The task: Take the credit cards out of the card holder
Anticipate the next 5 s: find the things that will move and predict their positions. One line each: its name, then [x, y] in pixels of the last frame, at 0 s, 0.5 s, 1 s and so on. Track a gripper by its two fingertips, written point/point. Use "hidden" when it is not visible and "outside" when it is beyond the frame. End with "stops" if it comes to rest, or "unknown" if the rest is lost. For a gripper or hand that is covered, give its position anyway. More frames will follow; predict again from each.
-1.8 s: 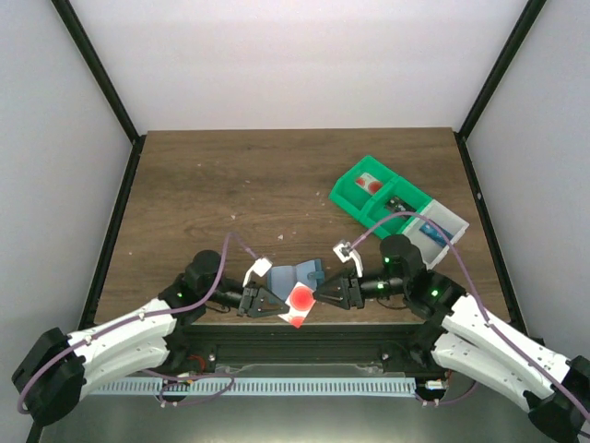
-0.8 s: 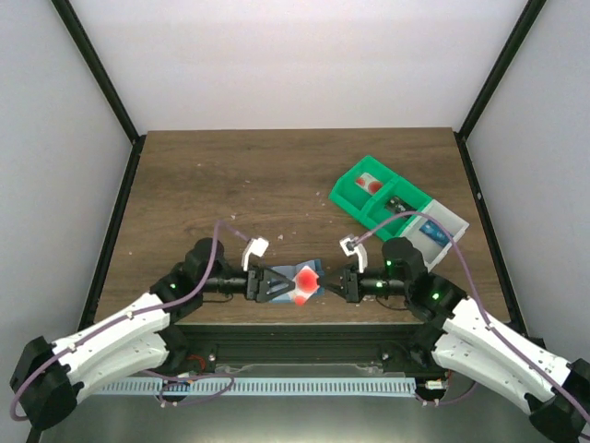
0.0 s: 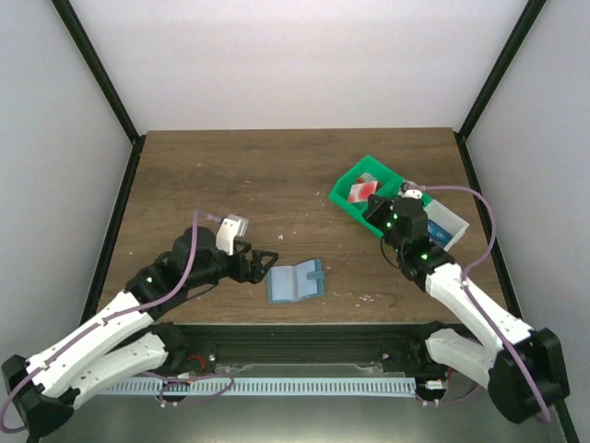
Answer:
white card with red circles: [362, 192] [373, 181] [371, 179] hidden hidden hidden hidden hidden hidden [369, 184] [369, 184]
robot's left gripper: [250, 242]/[277, 253] [239, 237]/[265, 250] [238, 238]/[264, 251] [237, 237]/[262, 252] [236, 237]/[262, 252] [236, 237]/[261, 252] [236, 237]/[261, 252] [239, 238]/[265, 252] [244, 242]/[273, 253] [256, 261]/[276, 261] [268, 265]/[285, 261]
robot's right gripper: [372, 195]/[372, 195] [379, 182]/[379, 182] [381, 175]/[381, 175] [378, 171]/[378, 171] [374, 172]/[375, 173] [372, 170]/[374, 174] [372, 165]/[379, 179] [378, 154]/[387, 172] [352, 165]/[369, 177] [320, 230]/[335, 232] [290, 269]/[303, 267]

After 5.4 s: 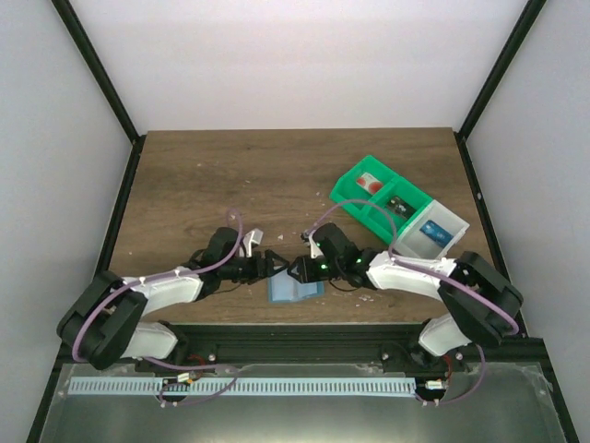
robot's left gripper: [273, 267]/[289, 262] [268, 272]/[282, 267] [273, 273]/[283, 269] [271, 262]/[282, 259] [276, 270]/[286, 266] [277, 273]/[284, 270] [283, 273]/[288, 271] [286, 279]/[291, 276] [295, 276]/[300, 273] [302, 272]/[307, 269] [297, 263]/[305, 260]
robot's right gripper: [287, 272]/[296, 270] [290, 280]/[296, 280] [291, 282]/[294, 282] [291, 282]/[293, 282] [290, 282]/[292, 282] [291, 282]/[292, 282] [292, 283]/[293, 283] [295, 285]/[297, 285] [307, 276]/[311, 276] [306, 280]/[310, 280] [305, 293]/[310, 293]

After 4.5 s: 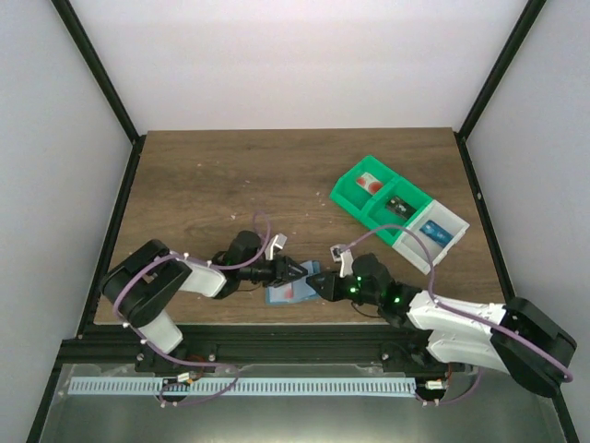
robot's left gripper: [302, 272]/[307, 269] [298, 264]/[305, 261] [278, 269]/[291, 265] [273, 272]/[288, 267] [273, 273]/[288, 268] [278, 273]/[292, 268] [289, 272]/[302, 267] [298, 270]/[310, 264] [303, 265]/[315, 259] [289, 251]/[299, 247] [274, 267]/[279, 266]
robot's right gripper: [306, 280]/[310, 279] [305, 294]/[310, 293] [305, 293]/[309, 293] [304, 293]/[308, 293] [304, 293]/[308, 293] [304, 293]/[308, 293] [304, 292]/[308, 292] [306, 284]/[312, 284] [305, 288]/[310, 287] [299, 289]/[305, 288] [303, 293]/[308, 292]

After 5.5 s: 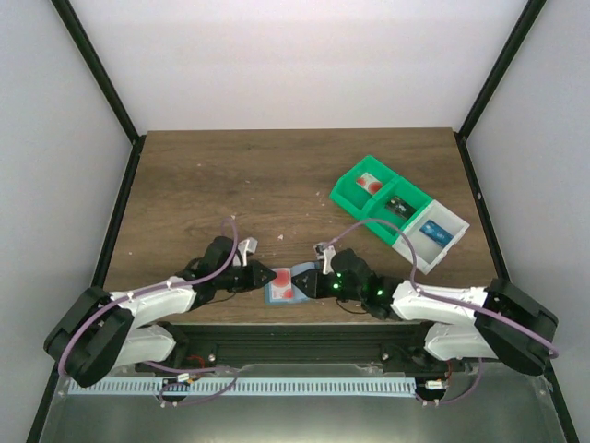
white card with red circles: [281, 283] [282, 283] [282, 283] [282, 283] [283, 282] [283, 282] [284, 282] [288, 282] [297, 282] stops
robot's left gripper: [272, 273]/[275, 272] [271, 278]/[273, 277] [270, 282]/[272, 282] [269, 284]/[271, 283] [269, 283]/[271, 283] [270, 283]/[271, 283] [271, 283]/[273, 283] [271, 283]/[272, 283] [271, 283]/[273, 282] [271, 269]/[284, 265] [281, 276]/[289, 271]
robot's right gripper: [291, 280]/[296, 279] [278, 275]/[283, 274] [283, 280]/[288, 280] [290, 281]/[295, 281] [288, 282]/[293, 282] [288, 282]/[292, 282] [293, 282]/[293, 282] [298, 281]/[298, 281] [307, 281]/[307, 281] [311, 275]/[311, 275] [309, 281]/[309, 281]

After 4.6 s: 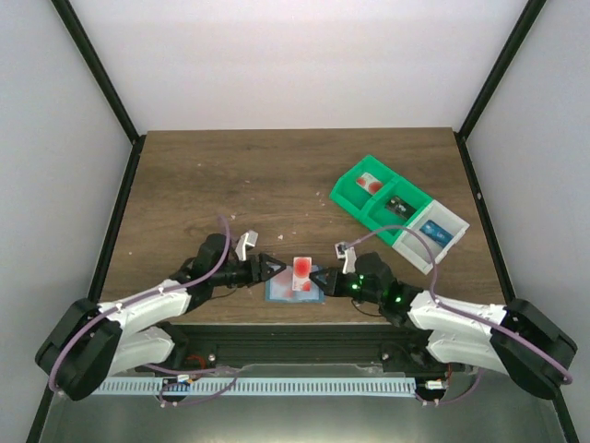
white card with red circles: [301, 274] [298, 280] [297, 280] [297, 290] [296, 299] [296, 302] [305, 282] [337, 233] [387, 200] [388, 194] [379, 183]
robot's left gripper: [274, 268]/[285, 264] [284, 277]/[292, 273] [293, 274]/[293, 274] [294, 283]/[294, 283] [295, 295]/[295, 295] [294, 297]/[294, 297] [288, 274]/[298, 280] [241, 230]/[268, 236] [218, 228]/[249, 232] stops
robot's right gripper: [310, 275]/[310, 275] [308, 280]/[308, 280] [307, 282]/[307, 282] [309, 275]/[315, 271] [310, 287]/[318, 279] [305, 295]/[306, 293] [313, 280]/[313, 280] [348, 223]/[348, 223] [397, 201]/[397, 201] [400, 199]/[400, 199] [385, 182]/[385, 182]

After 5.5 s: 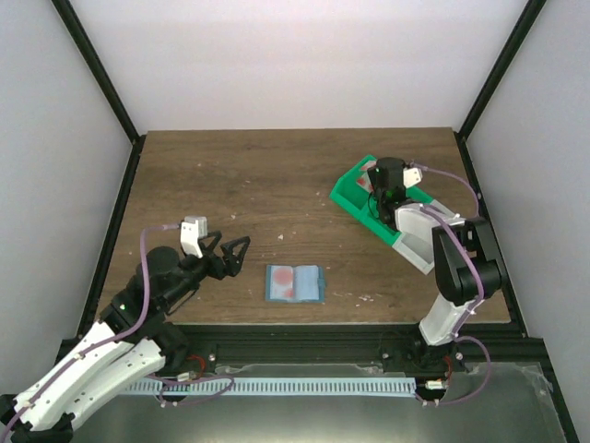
robot's left gripper: [219, 230]/[248, 237] [220, 231]/[249, 238] [221, 231]/[249, 239] [221, 231]/[250, 239] [221, 230]/[250, 239] [221, 230]/[250, 239] [227, 234]/[257, 241] [259, 254]/[281, 257] [263, 275]/[280, 271] [263, 278]/[277, 272] [264, 280]/[278, 275]
robot's right gripper: [382, 167]/[382, 167] [380, 174]/[380, 174] [377, 170]/[378, 171] [377, 168]/[378, 172] [381, 173]/[381, 173] [378, 161]/[383, 173] [362, 137]/[376, 150] [332, 206]/[344, 211] [310, 259]/[319, 262] [288, 280]/[295, 281] [289, 286]/[292, 287]

